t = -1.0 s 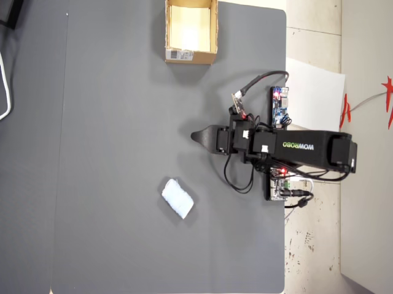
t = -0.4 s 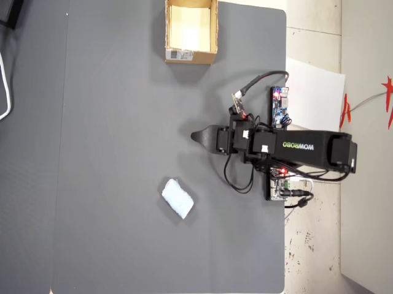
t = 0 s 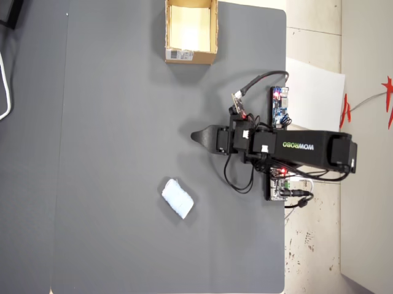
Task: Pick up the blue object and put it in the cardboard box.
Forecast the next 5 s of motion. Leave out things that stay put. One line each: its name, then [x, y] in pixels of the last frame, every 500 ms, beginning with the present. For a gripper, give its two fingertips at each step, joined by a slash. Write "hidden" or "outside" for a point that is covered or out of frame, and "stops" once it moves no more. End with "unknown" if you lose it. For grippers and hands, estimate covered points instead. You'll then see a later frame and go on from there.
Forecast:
light blue yarn spool: [177, 198] [177, 198] [177, 198] [177, 198] [177, 198] [177, 198] [177, 198] [177, 198] [177, 191] [177, 180] [179, 163]
black robot gripper: [191, 136]/[193, 137] [191, 136]/[193, 137] [191, 136]/[193, 137] [191, 144]/[193, 144] [192, 160]/[199, 150] [191, 181]/[200, 160] [181, 200]/[192, 177] [172, 209]/[187, 187] [170, 202]/[185, 185] [169, 188]/[184, 177] [171, 168]/[185, 163]

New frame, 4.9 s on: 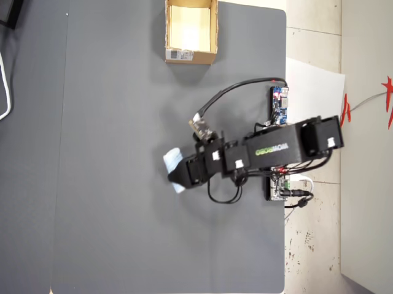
light blue yarn spool: [177, 170] [187, 132] [198, 93] [194, 50] [193, 25] [188, 19] [183, 19] stops
black robot gripper: [168, 178]/[184, 170] [180, 131]/[191, 134] [192, 85]/[198, 98] [191, 36]/[196, 61] [193, 10]/[194, 40] [187, 6]/[189, 37] [173, 55]/[179, 74] [176, 106]/[181, 113] [188, 132]/[190, 133] [190, 133]/[192, 134] [191, 134]/[193, 135]

